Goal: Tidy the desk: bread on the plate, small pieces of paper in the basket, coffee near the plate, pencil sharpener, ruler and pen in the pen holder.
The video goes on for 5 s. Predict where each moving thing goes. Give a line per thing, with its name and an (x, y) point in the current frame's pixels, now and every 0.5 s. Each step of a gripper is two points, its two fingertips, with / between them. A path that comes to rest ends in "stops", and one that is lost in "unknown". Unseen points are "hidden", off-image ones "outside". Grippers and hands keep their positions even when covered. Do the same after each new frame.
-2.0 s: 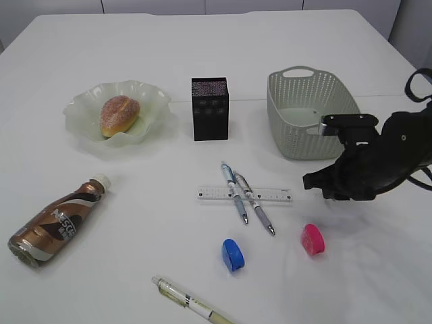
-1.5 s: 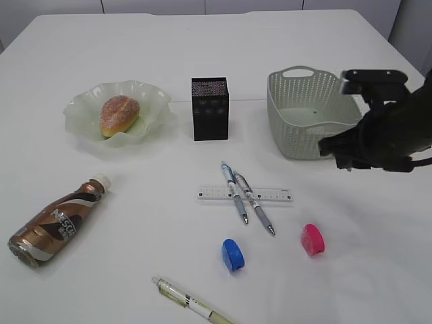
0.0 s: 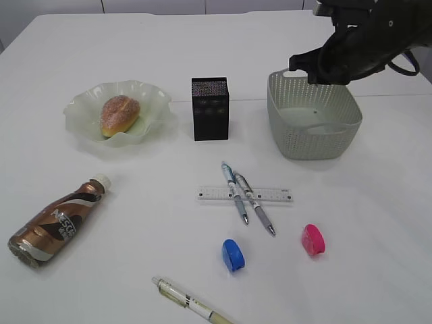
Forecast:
robot's left gripper: outside outside outside outside outside outside outside/(19, 142) (12, 168)/(49, 178) (47, 167)/(80, 178) (55, 197)/(85, 208) (59, 211)/(88, 222)
robot's right gripper: (312, 77)/(313, 77) (305, 79)/(330, 76) (311, 73)/(339, 72) (318, 100)/(348, 100) (336, 81)/(369, 79) (404, 123)/outside outside outside outside stops

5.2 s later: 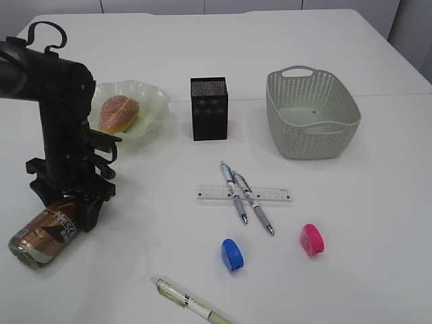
brown coffee bottle: (57, 223) (58, 222) (65, 197) (61, 158) (26, 144) (45, 141) (60, 146) (74, 150) (76, 151) stops
robot's left gripper: (60, 215)/(88, 226) (66, 217)/(81, 223) (80, 201)/(96, 205) (66, 146)/(84, 149) (24, 127)/(44, 128) (46, 128)/(64, 129) (70, 126)/(87, 127) (73, 136)/(89, 136) (73, 137)/(91, 136) (69, 126)/(97, 125) (56, 98)/(87, 98)

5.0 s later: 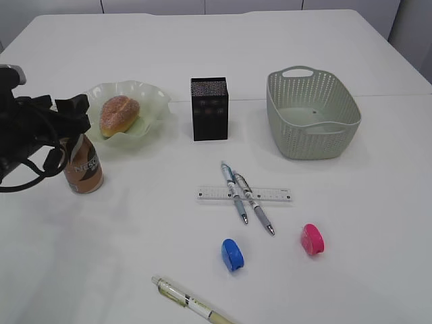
robot's left gripper: (58, 101)/(88, 100) (42, 72)/(74, 73) (10, 110)/(44, 111) outside outside outside outside outside stops
robot's right gripper: outside outside outside outside (377, 216)/(416, 221) (301, 219)/(336, 216) (294, 223)/(325, 218) (293, 232)/(324, 226) (295, 244)/(325, 237) stops

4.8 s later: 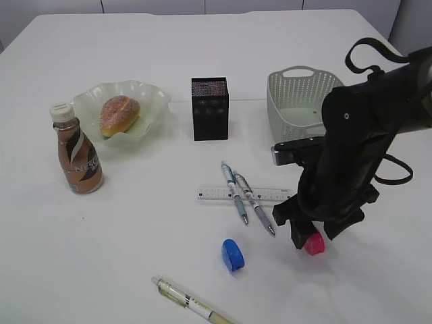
pink pencil sharpener: (313, 240) (313, 240) (302, 217) (277, 162) (252, 106) (238, 72) hidden (215, 61) (213, 74) (211, 86) hidden
robot's right gripper: (297, 244)/(326, 236) (302, 243)/(321, 238) (307, 240)/(318, 237) (305, 205)/(316, 201) (248, 116)/(258, 113) (226, 58)/(236, 57) (222, 48)/(231, 46) (209, 68)/(218, 67) (209, 68)/(218, 67) (206, 73)/(220, 71) (205, 81)/(222, 78)

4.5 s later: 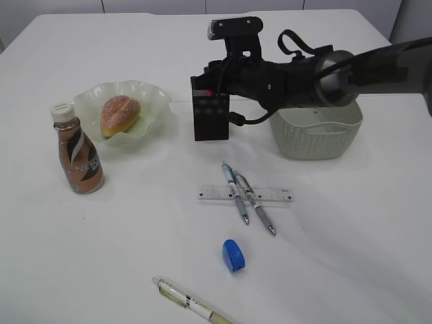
blue pencil sharpener: (233, 254) (233, 254) (233, 254) (233, 254) (233, 254) (233, 254) (233, 254) (233, 254) (233, 255) (234, 255) (236, 236)
robot's right gripper: (206, 73)/(220, 71) (205, 80)/(222, 77) (218, 48)/(238, 45) (258, 103)/(280, 99) (259, 213)/(282, 204) (235, 230)/(258, 223) (219, 244)/(244, 238) (221, 263)/(246, 257) (220, 263)/(244, 257) (225, 261)/(240, 257) (231, 253)/(242, 249)

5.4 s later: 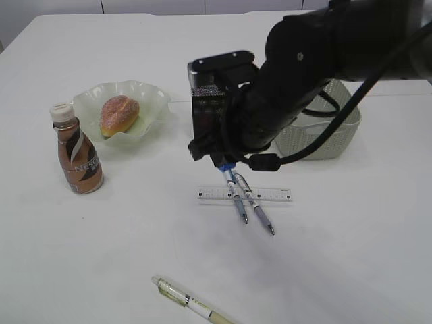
blue pencil sharpener: (225, 159) (221, 90) (211, 55) hidden (212, 78) (211, 81) hidden hidden hidden hidden hidden
robot's right gripper: (217, 163)/(227, 159) (207, 78)/(218, 74) (200, 57)/(210, 54) (210, 76)/(219, 74) (209, 80)/(218, 78) (205, 81)/(214, 79) (205, 89)/(214, 86) (201, 89)/(218, 85) (208, 60)/(227, 56) (240, 37)/(263, 35) (234, 80)/(254, 71)

